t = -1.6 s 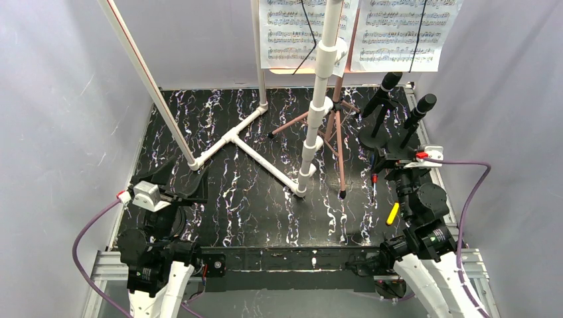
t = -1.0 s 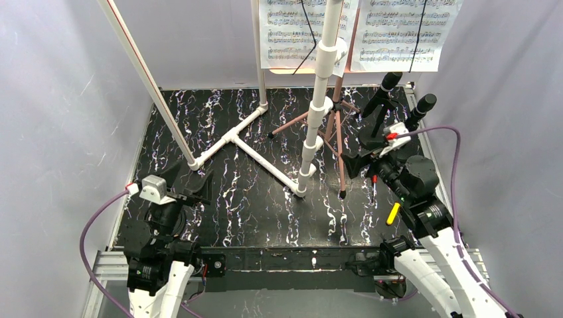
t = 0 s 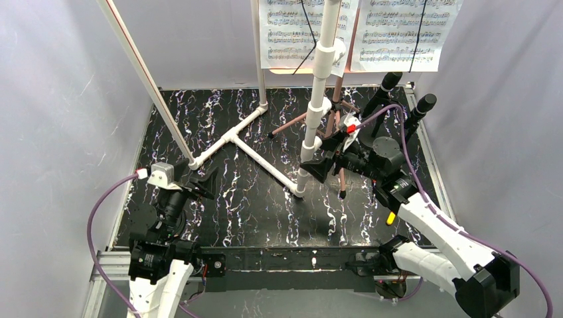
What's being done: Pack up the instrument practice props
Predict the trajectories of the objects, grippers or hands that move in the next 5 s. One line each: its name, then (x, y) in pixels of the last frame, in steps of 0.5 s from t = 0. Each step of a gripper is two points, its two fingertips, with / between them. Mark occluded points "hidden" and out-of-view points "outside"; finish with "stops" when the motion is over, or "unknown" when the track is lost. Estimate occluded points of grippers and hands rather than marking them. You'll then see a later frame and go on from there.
white PVC pipe frame: (256, 107) (234, 104) (213, 101) (191, 98) (189, 98) (188, 98) (187, 98) (177, 98) (161, 97) (145, 96) (133, 95)
robot's left gripper: (189, 158)/(217, 165) (192, 157)/(219, 163) (188, 159)/(216, 162) (155, 166)/(186, 162) (171, 149)/(202, 148) (197, 119)/(225, 122) (197, 119)/(230, 123) (171, 123)/(207, 121) (132, 131)/(167, 122) (104, 138)/(136, 122) (83, 139)/(114, 120)
robot's right gripper: (300, 163)/(313, 144) (281, 157)/(295, 137) (247, 153)/(263, 134) (209, 149)/(226, 130) (220, 152)/(238, 132) (268, 153)/(290, 133) (301, 155)/(326, 139) (320, 158)/(346, 143) (322, 162)/(348, 145) stops

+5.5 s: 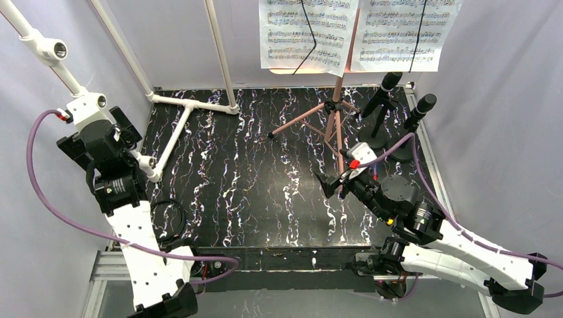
sheet music page: (306, 32) (306, 32) (306, 32) (306, 32) (306, 32) (305, 32) (303, 31) (302, 30) (299, 30) (294, 30) (287, 30)
robot's left gripper: (85, 149)/(117, 128) (111, 146)/(150, 133) (176, 111)/(205, 114) (218, 83)/(238, 86) (235, 47)/(254, 51) (249, 37)/(265, 41) (256, 37)/(269, 40) (263, 37)/(266, 38) (257, 36)/(258, 36) (248, 41)/(261, 45) (259, 34)/(263, 36)
robot's right gripper: (314, 170)/(337, 151) (312, 160)/(337, 141) (306, 133)/(335, 115) (297, 90)/(326, 74) (309, 38)/(330, 27) (301, 28)/(313, 21) (301, 26)/(304, 24) stops

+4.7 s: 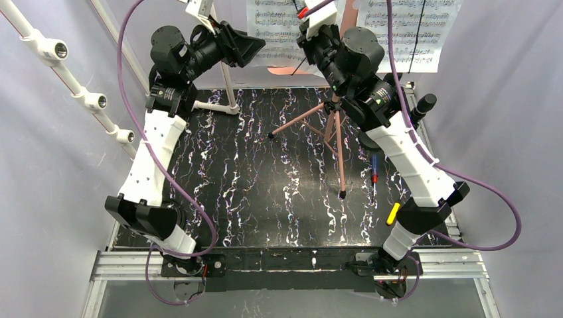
sheet music page: (293, 30) (284, 30) (275, 31) (232, 42) (224, 50) (236, 83) (240, 118) (224, 139) (211, 142) (208, 143) (206, 145)
robot's left gripper: (252, 35)/(263, 39) (258, 35)/(259, 35) (236, 39)/(237, 39) (204, 62)/(205, 62) (191, 81)/(192, 81) (200, 107)/(201, 107) (215, 139)/(216, 139) (206, 152)/(207, 152) (194, 151)/(195, 151) (182, 147)/(195, 150) (174, 137)/(195, 139)
robot's right gripper: (304, 25)/(304, 25) (303, 26)/(303, 26) (304, 26)/(304, 26) (305, 26)/(305, 26) (294, 41)/(312, 30) (310, 68)/(343, 45) (336, 116)/(367, 95) (353, 137)/(385, 122) (363, 142)/(397, 131) (360, 142)/(393, 130) (351, 144)/(381, 130)

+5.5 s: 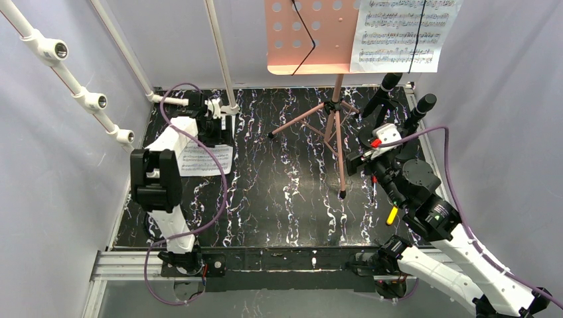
robot's left gripper: (214, 146)/(233, 145) (225, 152)/(242, 150) (225, 161)/(242, 159) (223, 167)/(241, 166) (219, 173)/(237, 173) (218, 157)/(237, 157) (229, 124)/(250, 127) (268, 88)/(288, 98) (324, 73)/(343, 86) (337, 61)/(356, 70) (341, 56)/(358, 64)
robot's right gripper: (341, 146)/(370, 131) (339, 148)/(367, 133) (342, 150)/(370, 135) (345, 151)/(373, 136) (345, 151)/(373, 136) (346, 139)/(376, 124) (334, 122)/(365, 109) (357, 85)/(395, 75) (384, 44)/(429, 39) (420, 9)/(465, 7) (417, 14)/(453, 11)

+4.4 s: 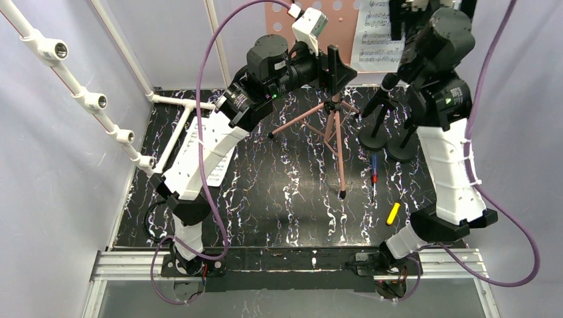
robot's left gripper: (338, 62)/(356, 71) (340, 57)/(357, 64) (344, 56)/(359, 62) (348, 58)/(361, 62) (354, 57)/(360, 59) (357, 57)/(358, 57) (354, 59)/(355, 60) (352, 58)/(353, 59) stops
robot's right gripper: (413, 9)/(459, 6) (418, 13)/(456, 11) (414, 17)/(436, 15) (418, 18)/(429, 16) (414, 20)/(422, 19) (411, 20)/(411, 20) (406, 17)/(422, 15) (405, 16)/(421, 16) (414, 15)/(433, 19) (414, 17)/(435, 27) (418, 11)/(434, 21)

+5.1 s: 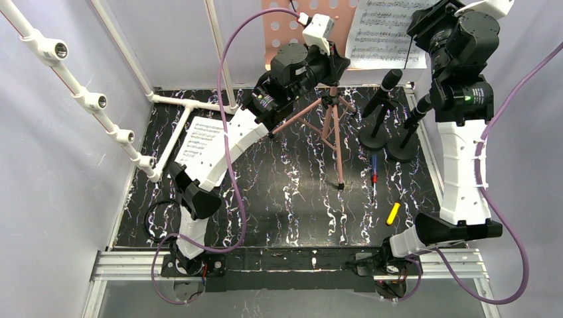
sheet music page: (394, 30) (389, 28) (384, 28) (374, 28) (355, 34) (309, 73) (258, 121) (235, 145) (250, 136) (264, 127) (246, 130)
robot's left gripper: (348, 59)/(349, 59) (347, 59)/(348, 59) (344, 61)/(345, 61) (332, 57)/(333, 57) (314, 71)/(315, 71) (274, 85)/(275, 85) (250, 124)/(251, 125) (250, 152)/(251, 152) (266, 151)/(266, 152) (256, 135)/(257, 135) (227, 142)/(227, 142)
robot's right gripper: (418, 11)/(432, 21) (424, 12)/(426, 14) (425, 11)/(425, 11) (425, 11)/(425, 11) (423, 10)/(424, 11) (407, 15)/(421, 21) (398, 28)/(426, 34) (389, 64)/(421, 64) (397, 93)/(432, 92) (393, 102)/(429, 100) (386, 108)/(421, 105)

